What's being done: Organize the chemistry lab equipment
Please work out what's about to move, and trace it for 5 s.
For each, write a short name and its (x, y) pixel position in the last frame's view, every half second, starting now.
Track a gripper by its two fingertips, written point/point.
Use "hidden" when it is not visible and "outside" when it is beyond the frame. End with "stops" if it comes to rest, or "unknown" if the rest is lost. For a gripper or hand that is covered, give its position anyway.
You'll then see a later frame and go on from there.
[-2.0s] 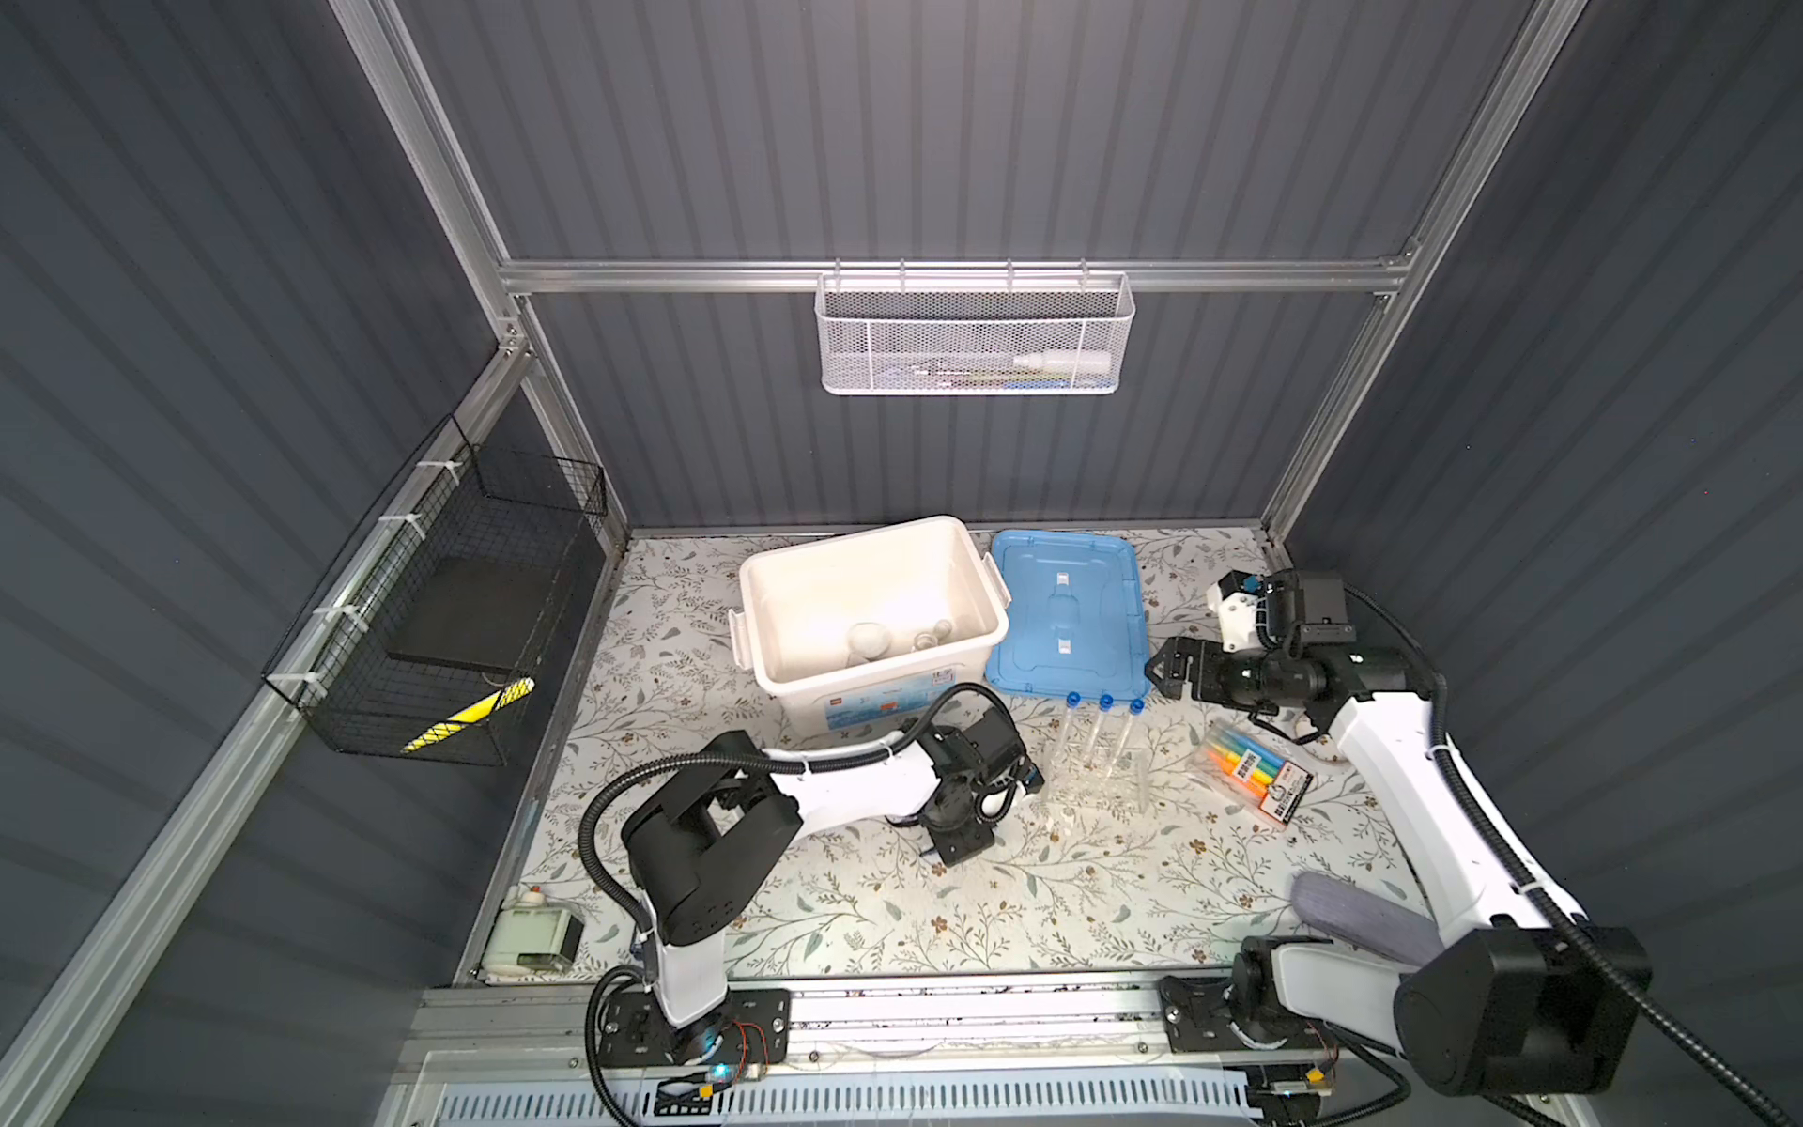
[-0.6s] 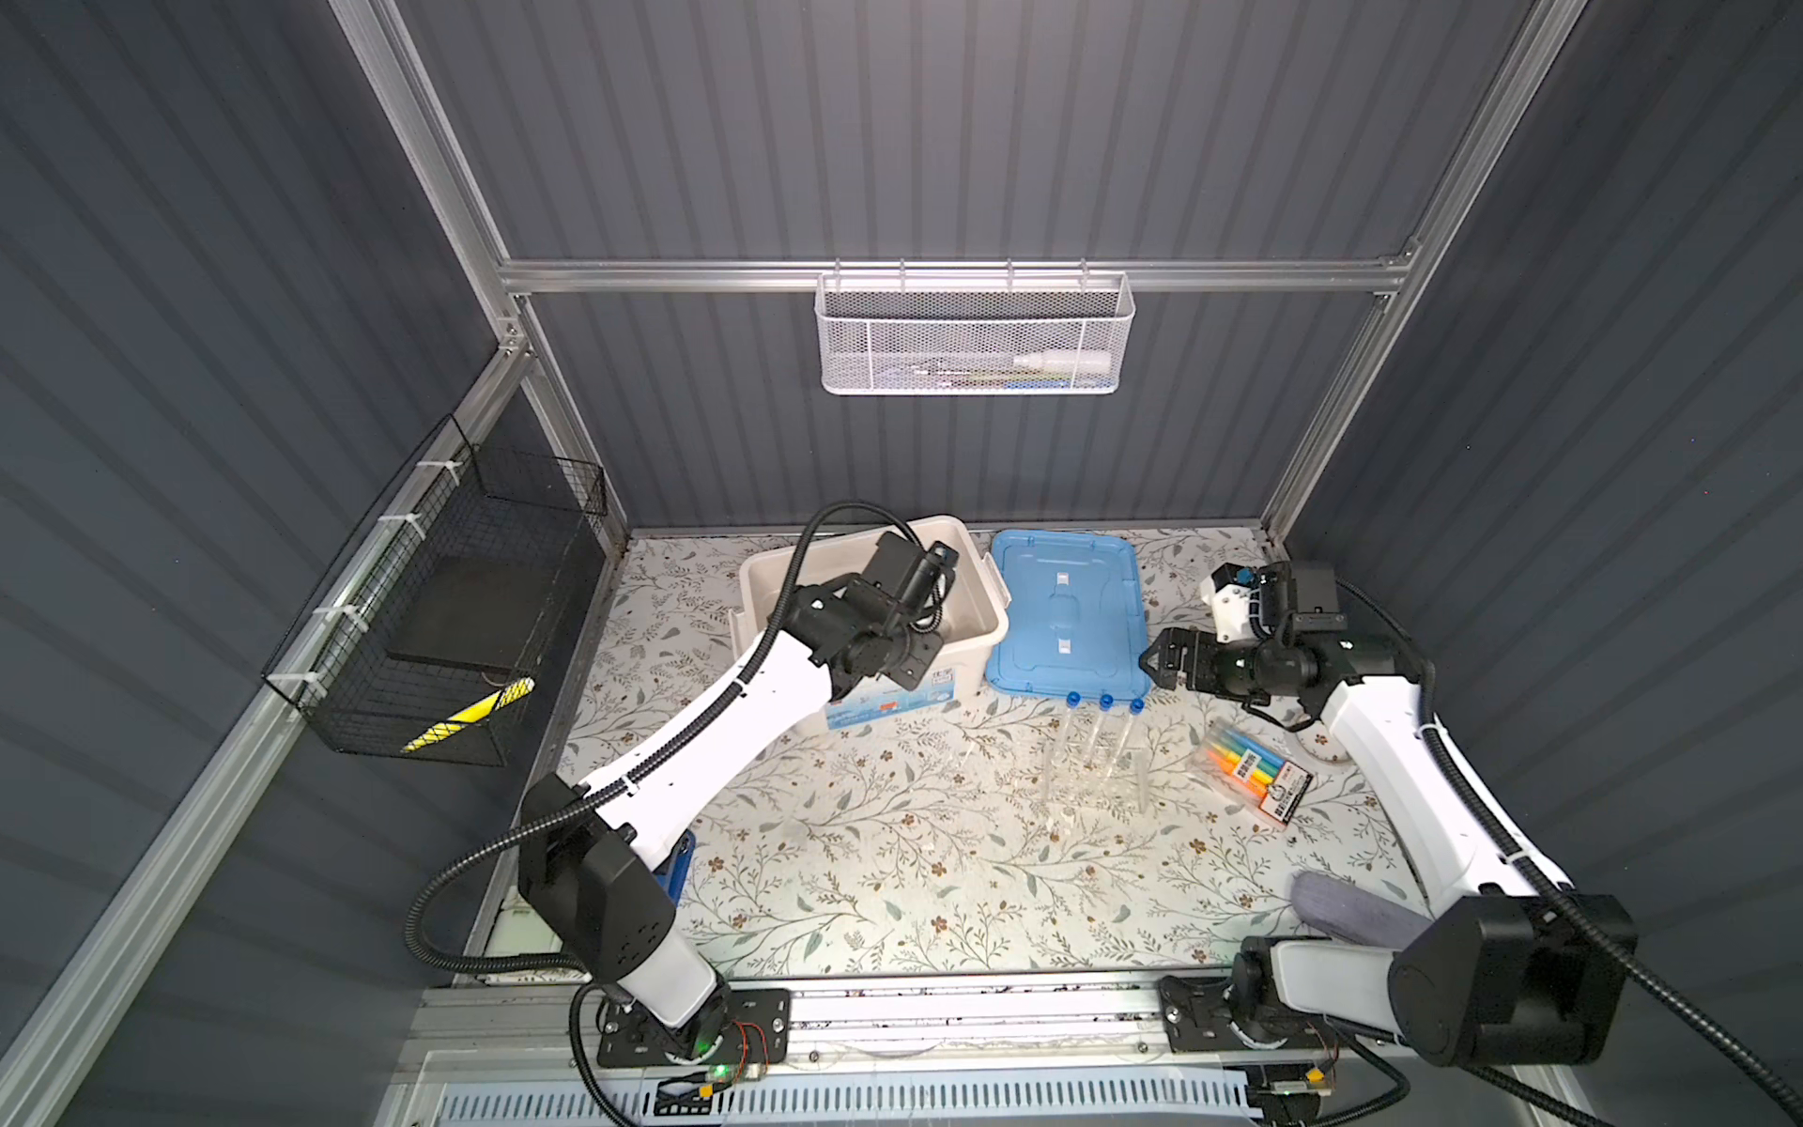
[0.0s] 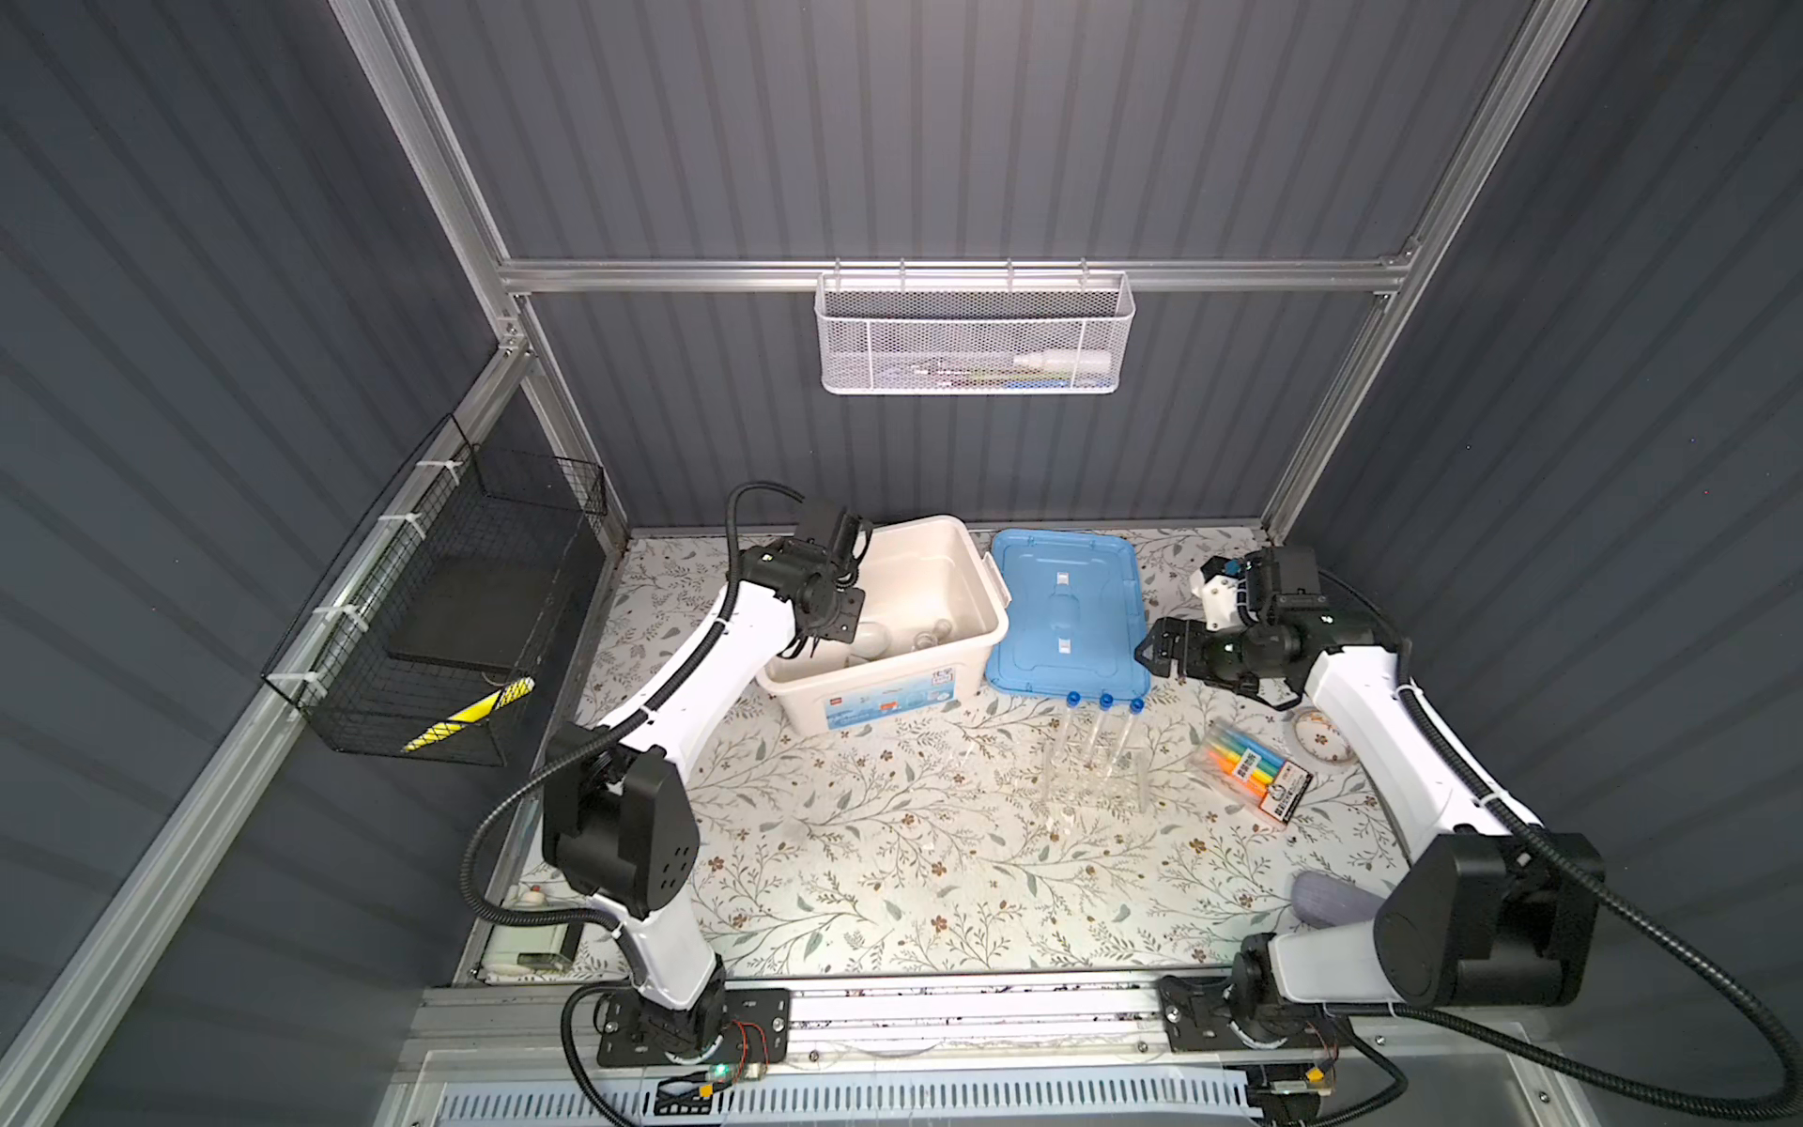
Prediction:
blue plastic lid: (1068, 614) (1068, 614) (1068, 614) (1068, 614) (1068, 614) (1078, 609) (1096, 593) (1117, 569) (1123, 551) (1105, 547) (1082, 547)
robot's left gripper: (820, 614)/(826, 615) (825, 638)/(829, 639) (826, 658)/(834, 659) (815, 662)/(849, 668) (803, 628)/(858, 636) (790, 590)/(860, 596) (811, 574)/(882, 580) (893, 558)/(960, 562) (942, 559)/(1003, 553) (974, 558)/(1023, 546) (990, 569)/(1018, 558)
robot's right gripper: (1137, 655)/(1195, 668) (1137, 645)/(1187, 656) (1132, 633)/(1173, 641) (1135, 640)/(1162, 644) (1136, 639)/(1154, 642) (1144, 642)/(1147, 643) (1184, 608)/(1187, 609) (1206, 603)/(1208, 604) (1210, 593)/(1212, 594) (1197, 599)/(1200, 600) (1170, 596)/(1171, 597)

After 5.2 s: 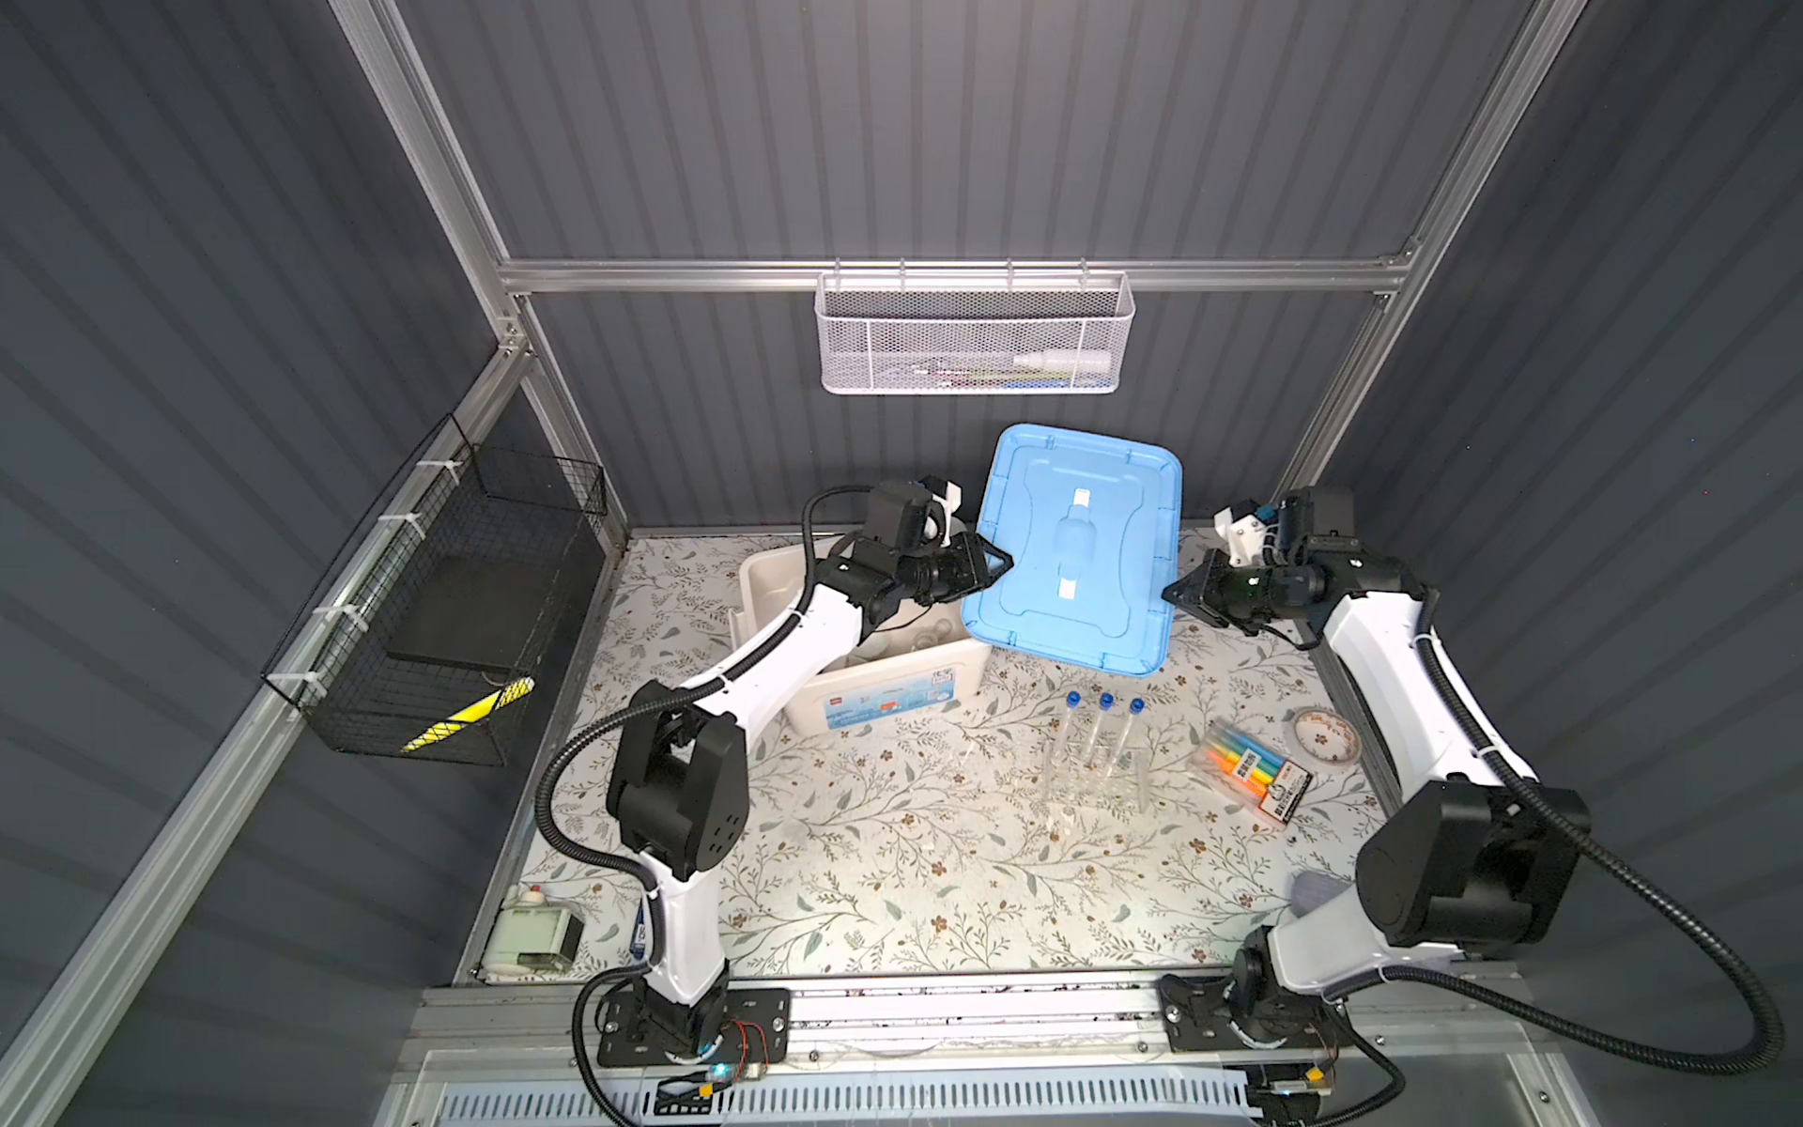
blue plastic lid: (1073, 547) (1062, 538) (1055, 538) (1058, 527) (1064, 517) (1067, 509) (1066, 515) (1067, 512) (1037, 480) (992, 451) (887, 479)
robot's left gripper: (993, 570)/(1012, 562) (995, 552)/(1001, 548) (982, 564)/(988, 560) (985, 550)/(990, 545) (988, 541)/(992, 536) (990, 540)/(993, 535) (988, 546)/(993, 540) (961, 578)/(990, 554) (866, 550)/(922, 517) (809, 482)/(861, 441) (767, 467)/(793, 409)
robot's right gripper: (1163, 596)/(1165, 597) (1151, 587)/(1160, 594) (1146, 564)/(1170, 584) (1139, 556)/(1157, 579) (1137, 538)/(1145, 560) (1139, 512)/(1140, 531) (1130, 524)/(1130, 533) (1129, 528)/(1130, 534) (1144, 477)/(1148, 480) (1051, 467)/(1062, 461) (961, 517)/(969, 506)

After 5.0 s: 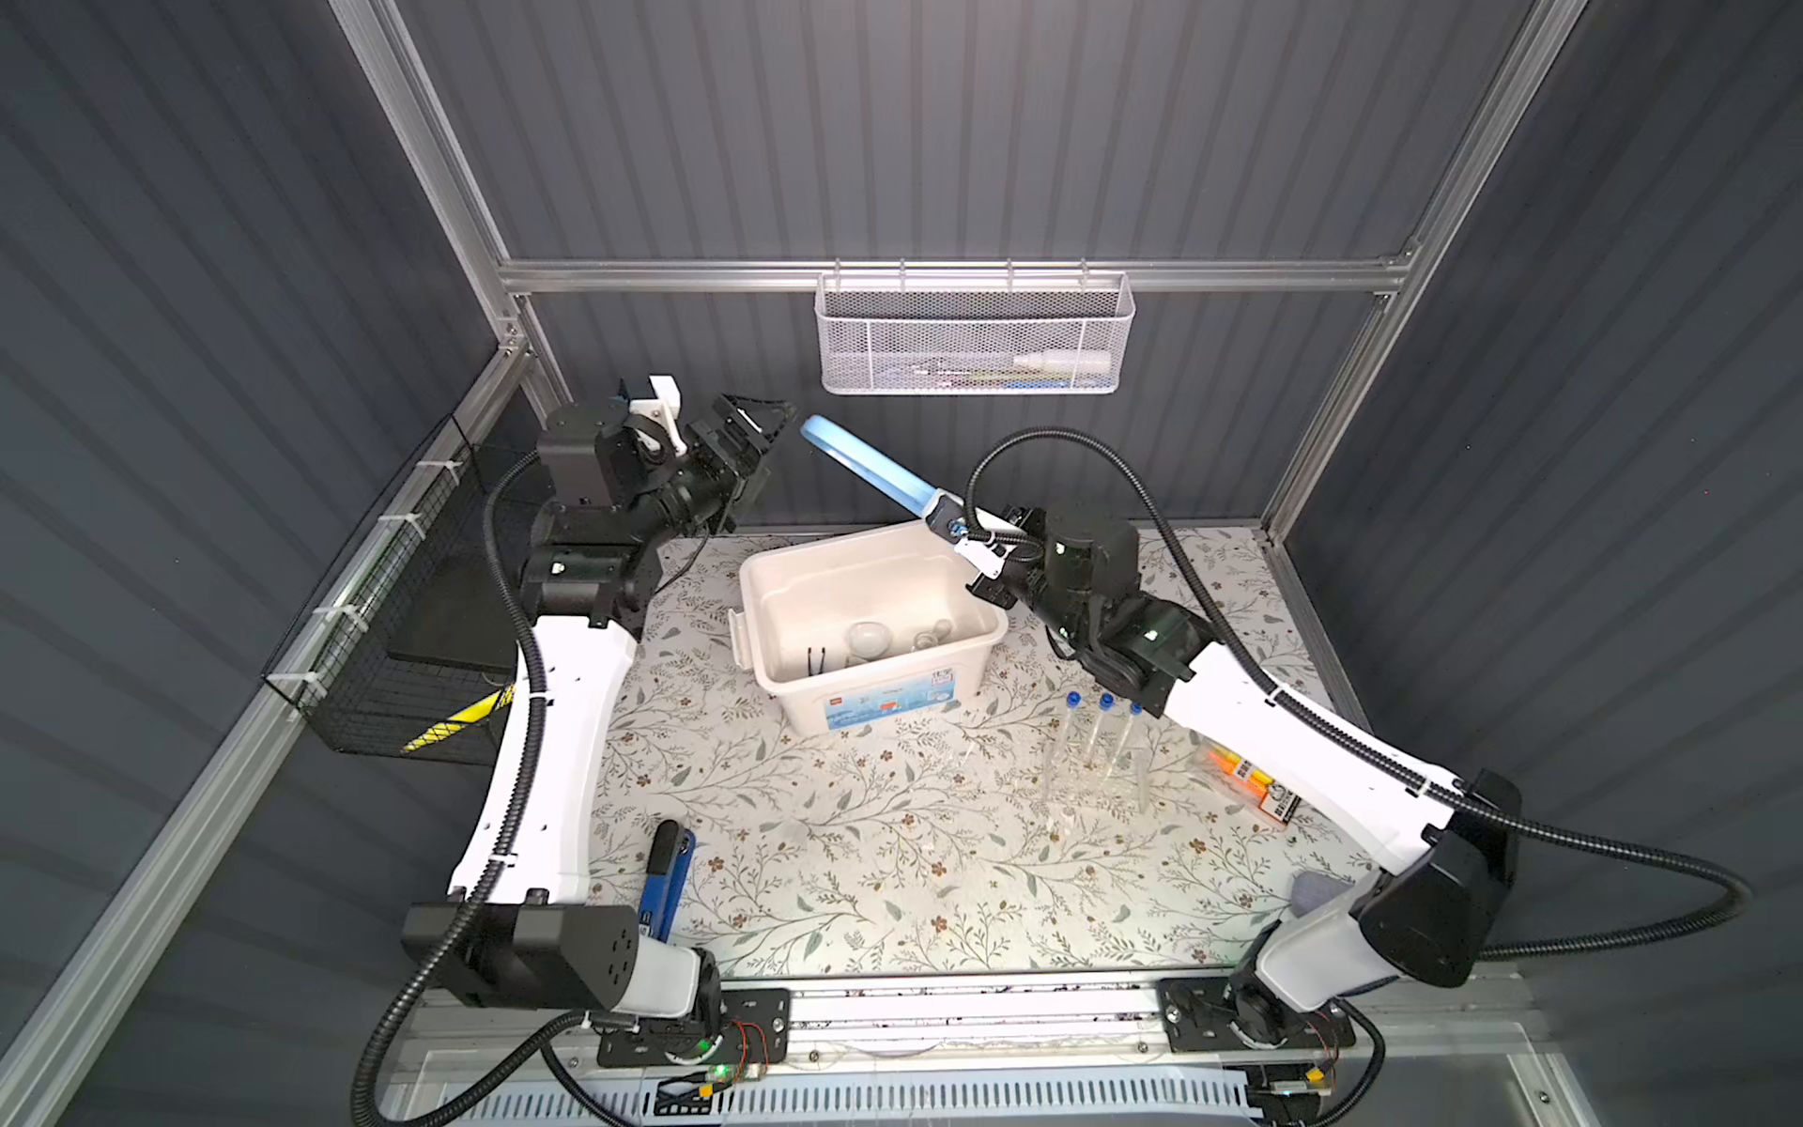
blue plastic lid: (887, 479) (865, 513) (870, 524) (870, 549) (868, 565) (863, 580) (849, 585) (847, 581) (862, 572) stops
robot's left gripper: (767, 467)/(793, 409) (777, 503)/(795, 445) (765, 512)/(778, 464) (776, 560)/(786, 522) (778, 576)/(783, 559) (778, 610)/(781, 599) (769, 612)/(772, 603) (766, 604)/(767, 596) (789, 593)/(790, 586) stops
robot's right gripper: (961, 517)/(969, 506) (928, 542)/(933, 531) (921, 556)/(926, 545) (901, 579)/(905, 568) (891, 606)/(895, 592) (886, 654)/(897, 612) (907, 662)/(927, 600) (941, 651)/(973, 590) (1013, 580)/(1067, 540) (1019, 590)/(1070, 565) (1023, 583)/(1071, 569)

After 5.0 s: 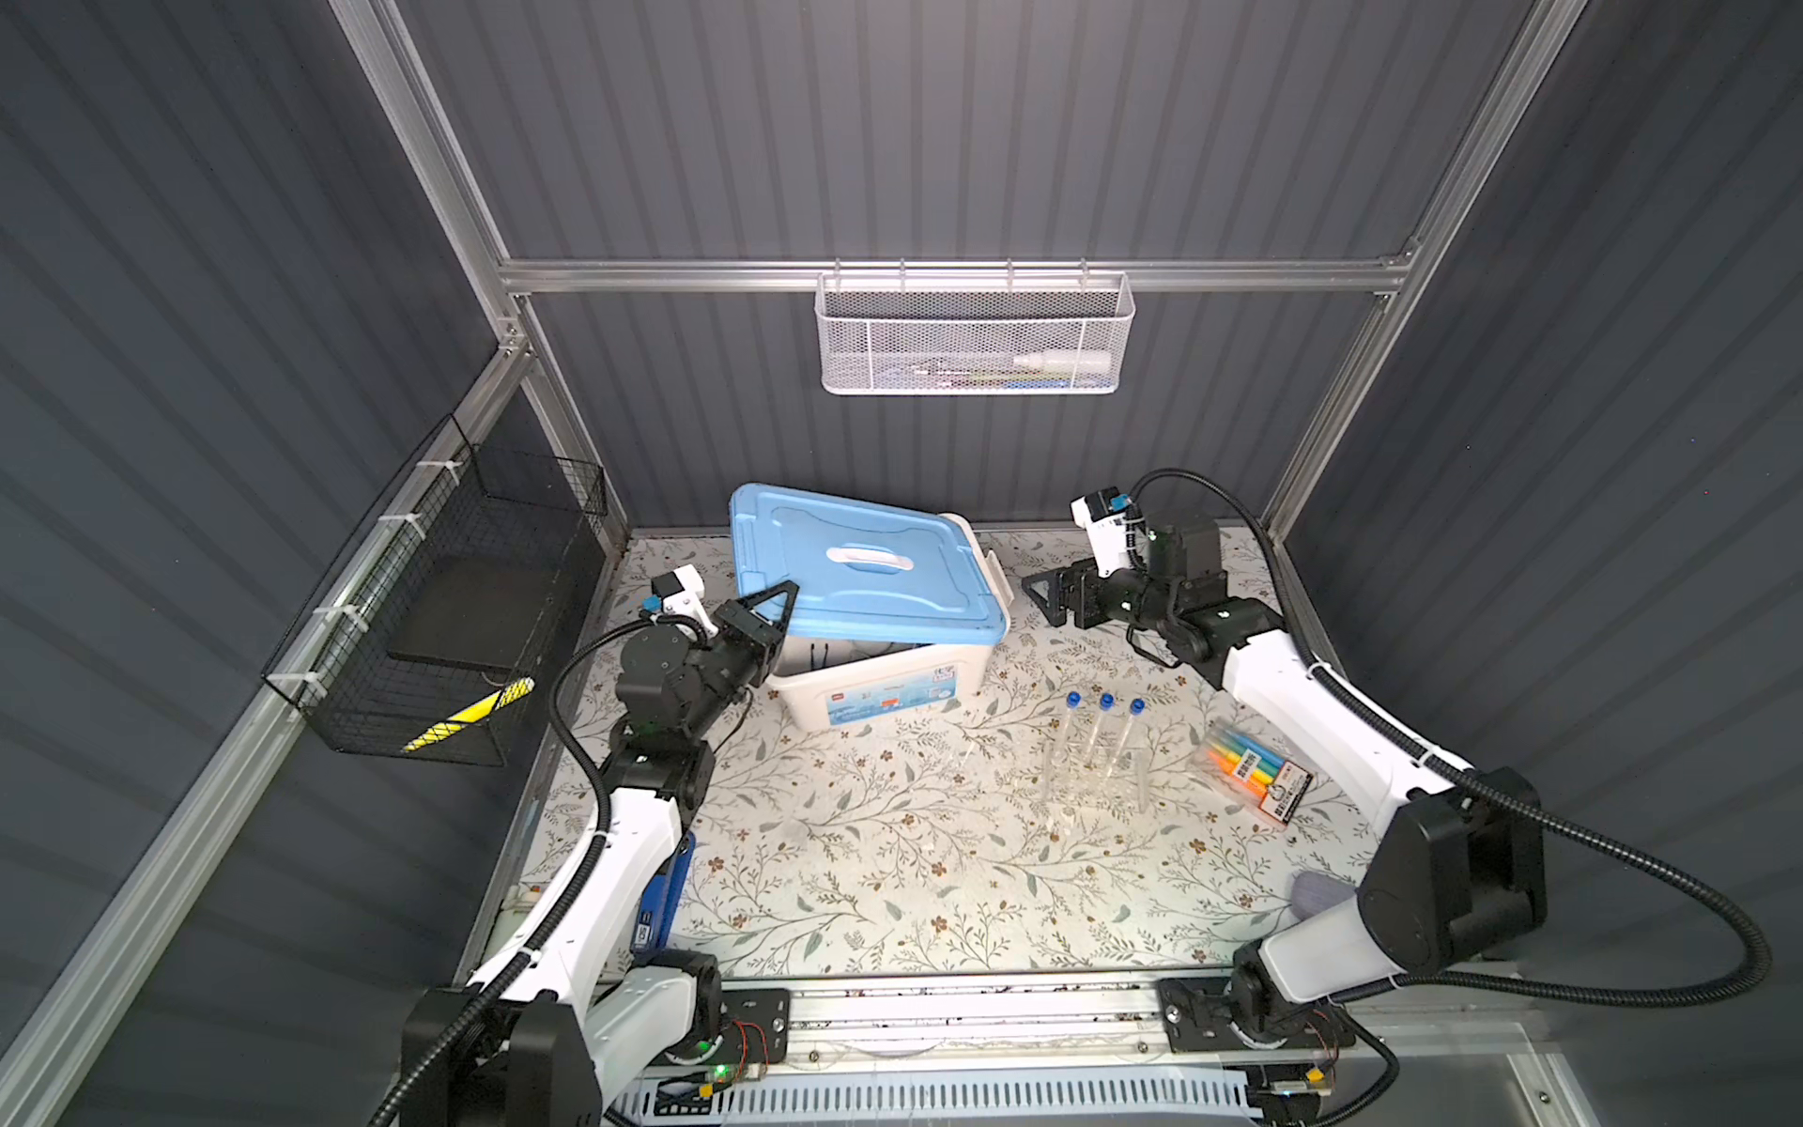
robot's left gripper: (794, 592)/(795, 586) (793, 582)/(795, 576) (799, 584)/(801, 577) (804, 587)/(806, 581) (803, 597)/(805, 590) (786, 632)/(798, 608) (751, 657)/(784, 625) (722, 683)/(772, 641) (713, 676)/(763, 631) (731, 667)/(779, 626) (747, 638)/(790, 603)
robot's right gripper: (1023, 583)/(1071, 569) (1025, 581)/(1069, 571) (1020, 581)/(1060, 575) (1006, 583)/(1037, 585) (982, 588)/(1006, 594) (973, 591)/(994, 596) (975, 597)/(996, 600) (973, 600)/(1003, 603) (997, 565)/(1035, 578) (984, 568)/(1011, 586) (984, 562)/(1003, 582)

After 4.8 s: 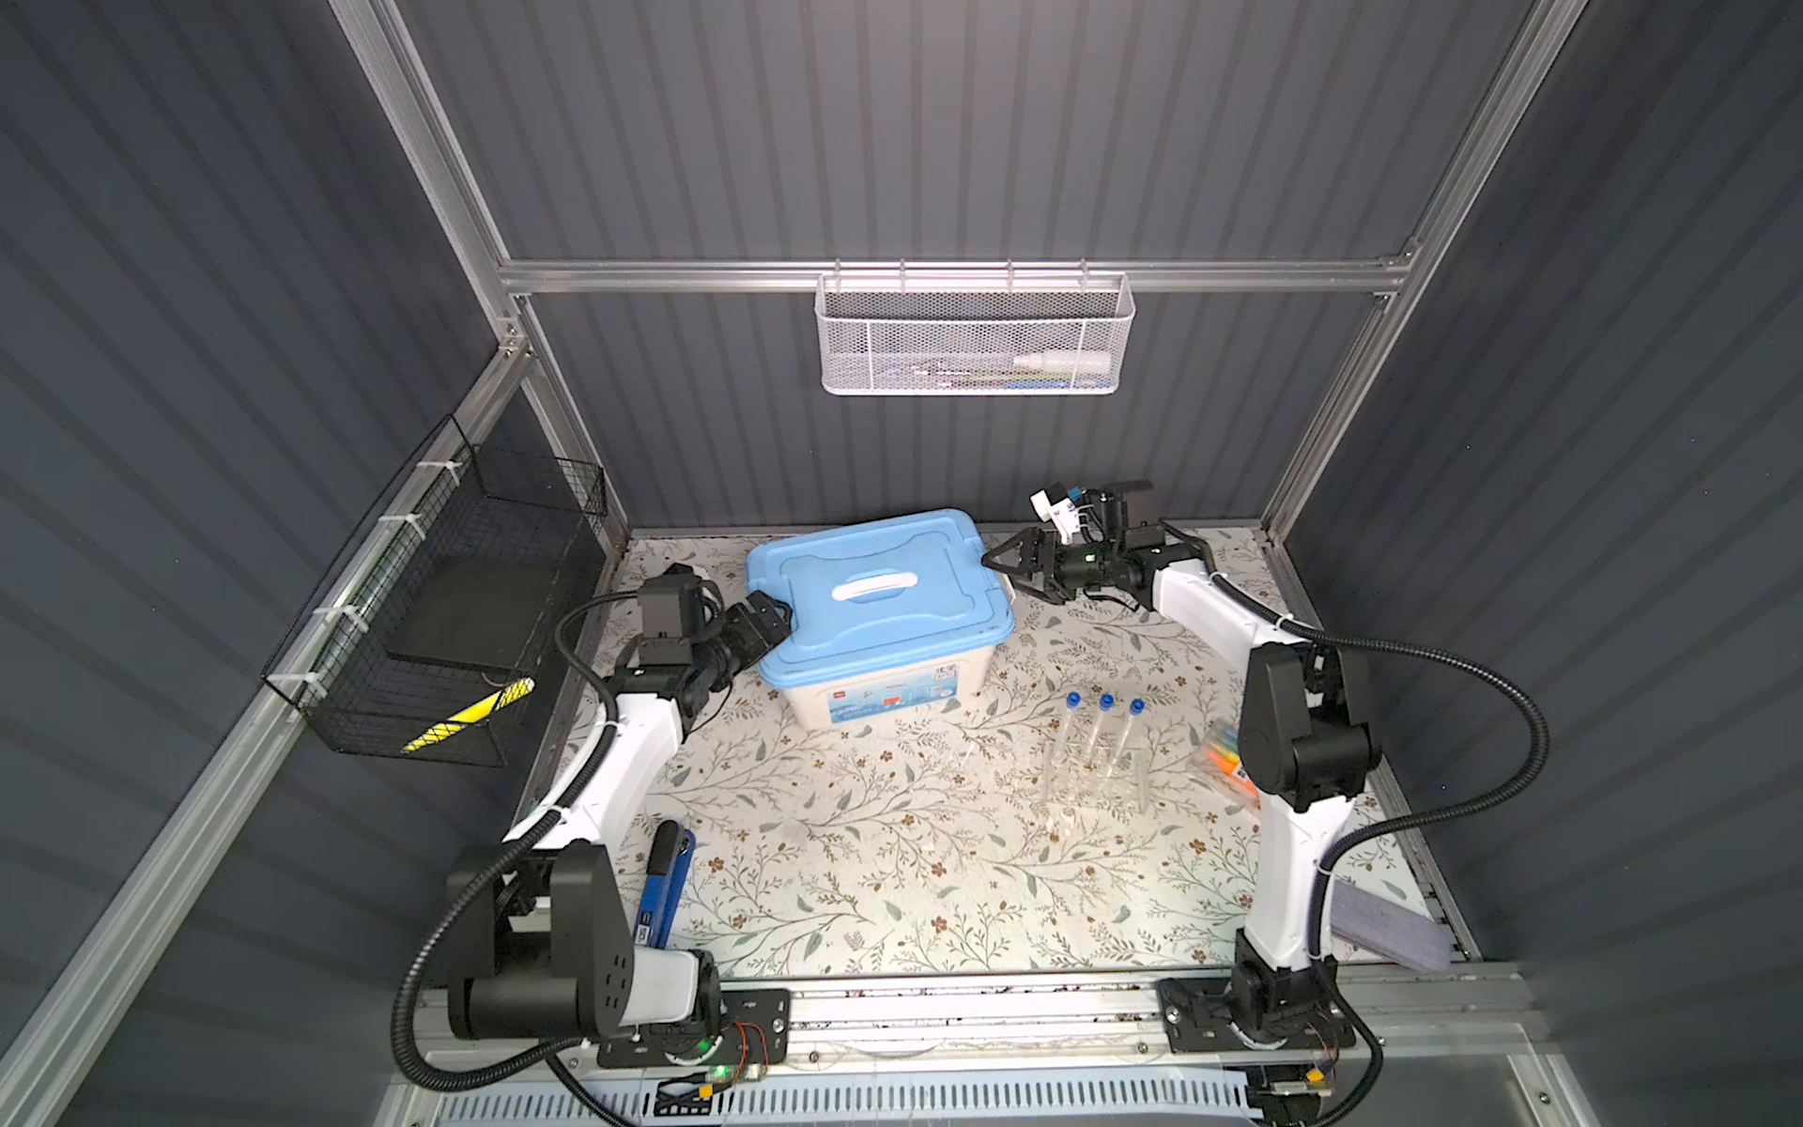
robot's left gripper: (745, 645)/(789, 608) (749, 623)/(792, 590) (755, 606)/(799, 576) (760, 603)/(804, 574) (769, 599)/(813, 571) (772, 594)/(816, 567) (777, 589)/(821, 562) (777, 585)/(821, 559) (768, 591)/(824, 563) (693, 613)/(764, 586) (659, 714)/(733, 691)
robot's right gripper: (981, 561)/(1003, 581) (988, 564)/(1008, 583) (991, 556)/(1011, 572) (991, 558)/(1011, 575) (985, 554)/(1005, 569) (983, 553)/(1003, 569) (975, 553)/(997, 567) (974, 553)/(998, 567) (1003, 526)/(1030, 543) (1106, 537)/(1151, 551) (1184, 632)/(1250, 646)

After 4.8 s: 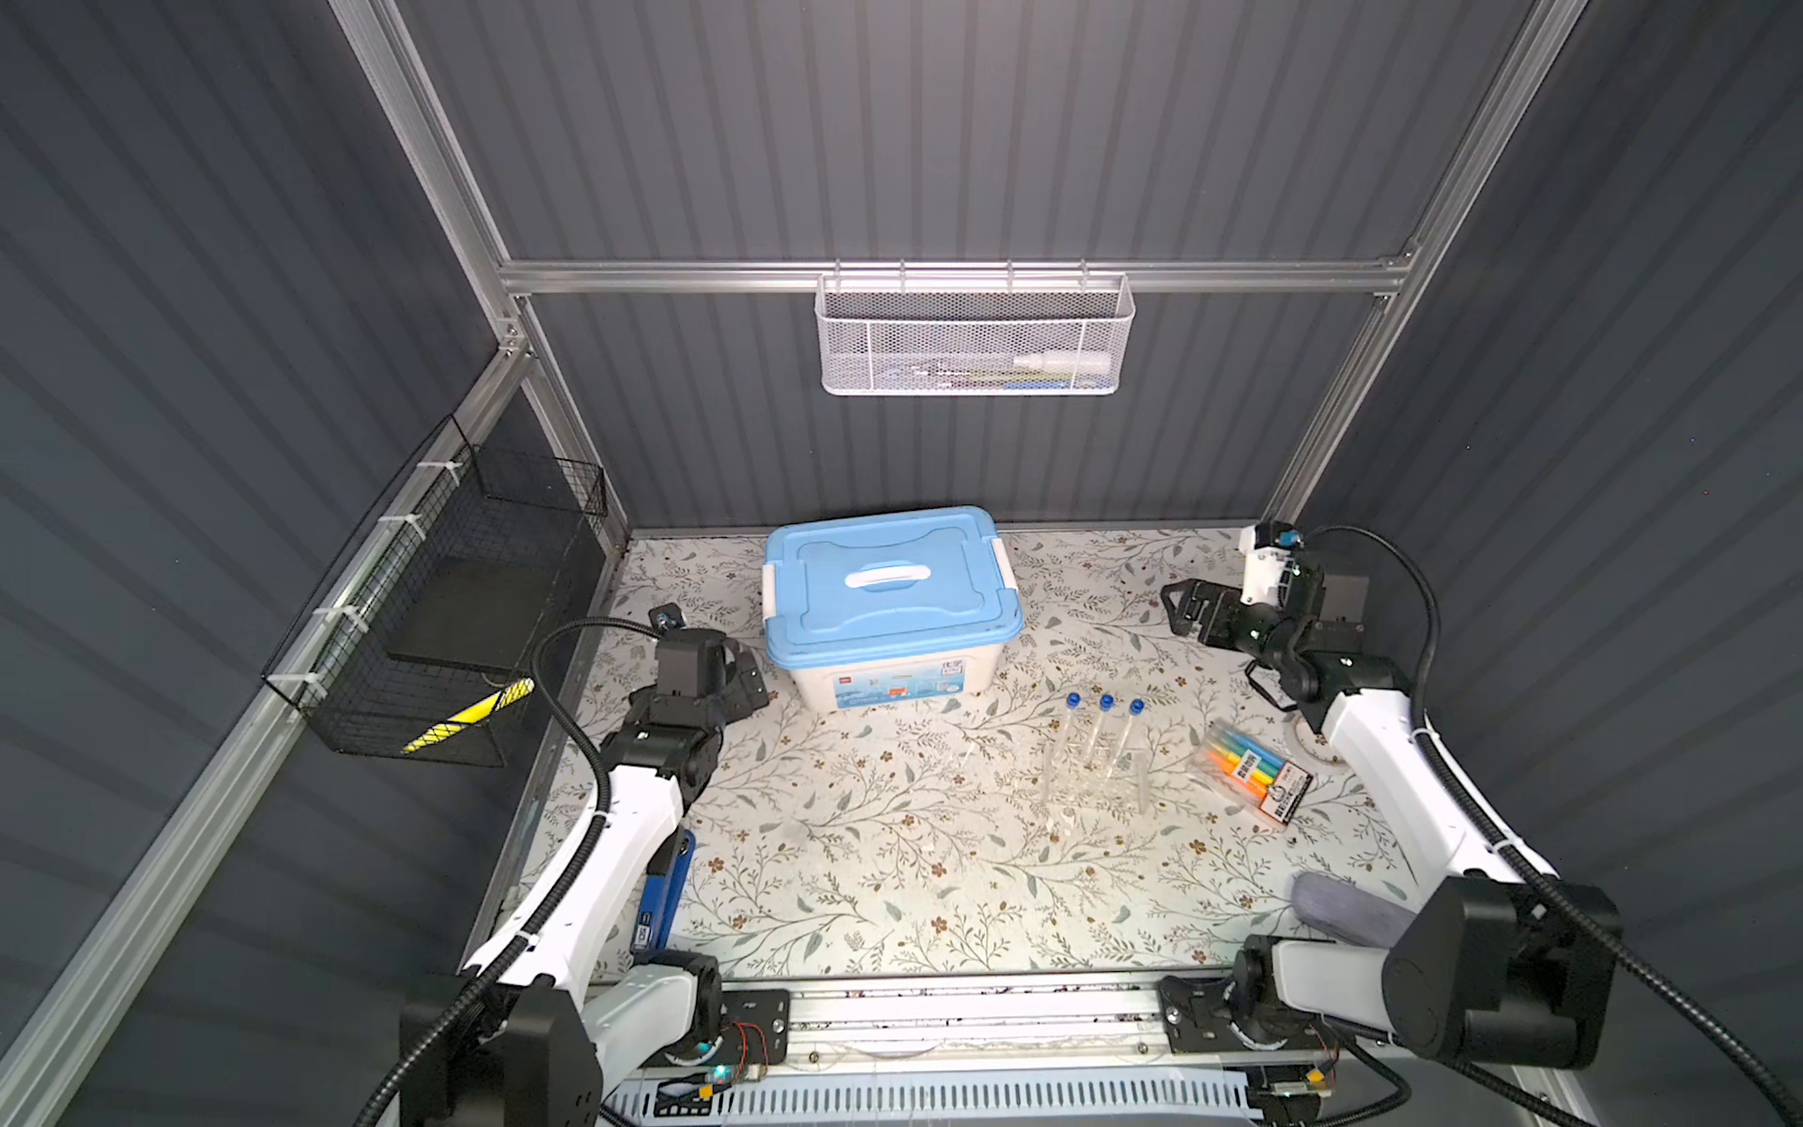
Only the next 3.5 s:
robot's right gripper: (1165, 593)/(1226, 605) (1188, 668)/(1255, 682) stops

